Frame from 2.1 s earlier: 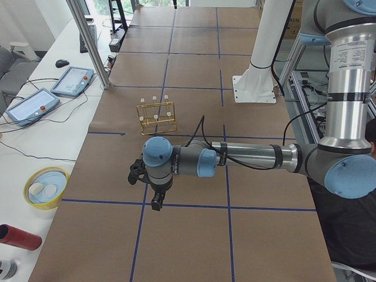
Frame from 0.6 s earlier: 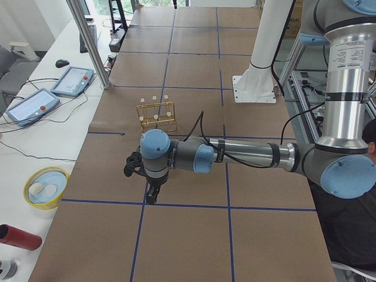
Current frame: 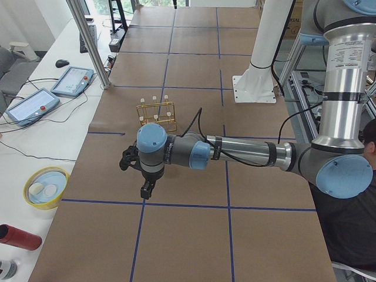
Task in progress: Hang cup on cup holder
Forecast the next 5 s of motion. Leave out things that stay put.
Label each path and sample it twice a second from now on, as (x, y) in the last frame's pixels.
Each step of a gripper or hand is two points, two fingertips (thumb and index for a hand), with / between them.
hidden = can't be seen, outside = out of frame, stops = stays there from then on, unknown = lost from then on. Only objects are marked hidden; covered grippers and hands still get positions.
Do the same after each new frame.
robot's left gripper: (145, 193)/(155, 174) (147, 185)/(152, 164) (148, 162)/(151, 143) (141, 151)/(145, 134) (147, 141)/(150, 126) (156, 142)/(157, 127) (162, 151)/(162, 135) (160, 156)/(160, 141) (161, 158)/(160, 144) (163, 159)/(163, 145) (162, 161)/(162, 147)

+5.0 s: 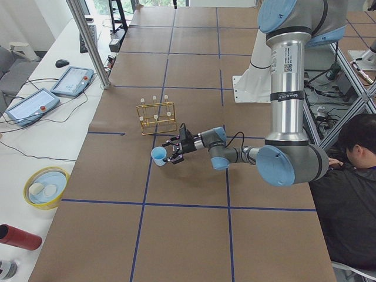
light blue cup: (159, 156) (158, 156) (157, 157) (157, 156) (156, 154) (155, 151) (160, 139) (164, 127) (162, 121) (160, 116) (167, 116)
bystander's hand: (329, 164)/(325, 161) (327, 165)/(321, 162) (326, 165)/(318, 164) (325, 164)/(317, 162) (326, 161)/(319, 157) (327, 158)/(320, 153) outside outside outside outside outside
robot's left gripper: (162, 161)/(162, 147) (160, 164)/(159, 150) (155, 169)/(154, 155) (154, 168)/(152, 154) (153, 169)/(152, 157) (152, 162)/(152, 152) (154, 148)/(156, 139) (156, 136)/(160, 131) (153, 125)/(158, 127) (152, 113)/(154, 124) (158, 110)/(159, 124)

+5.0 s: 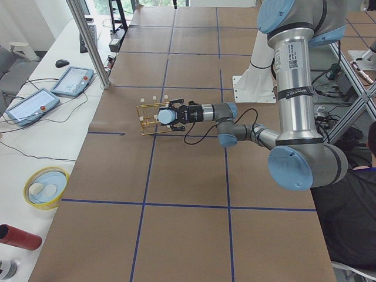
light blue cup: (167, 116) (173, 116) (179, 115) (177, 113) (176, 112) (175, 112) (173, 112) (172, 112) (170, 112) (169, 114) (170, 117)
robot's left gripper: (158, 110)/(159, 124) (169, 110)/(170, 123) (171, 108)/(171, 122) (171, 107)/(171, 119) (170, 106)/(170, 119) (168, 106)/(168, 119) (166, 107)/(166, 119) (165, 107)/(165, 119) (163, 107)/(163, 119) stops

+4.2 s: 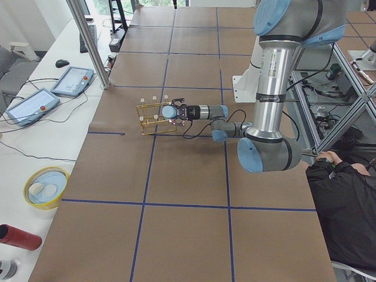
light blue cup: (169, 112) (169, 115) (170, 118) stops
robot's left gripper: (163, 107)/(163, 119) (162, 108)/(162, 120) (162, 108)/(162, 120) (163, 106)/(163, 122) (161, 104)/(161, 121) (162, 104)/(162, 122) (164, 107)/(164, 123) (164, 115)/(167, 123) (166, 122)/(170, 120) (170, 120)/(175, 111) (170, 116)/(177, 105)

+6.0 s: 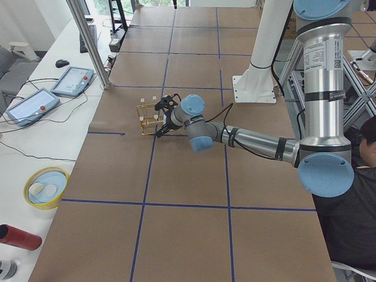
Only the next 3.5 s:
robot's left gripper: (160, 133)/(172, 123) (141, 163)/(157, 152) (140, 188)/(153, 172) (155, 196)/(161, 176) (157, 195)/(162, 174) (154, 197)/(159, 176) (153, 200)/(159, 179) (151, 204)/(157, 183)

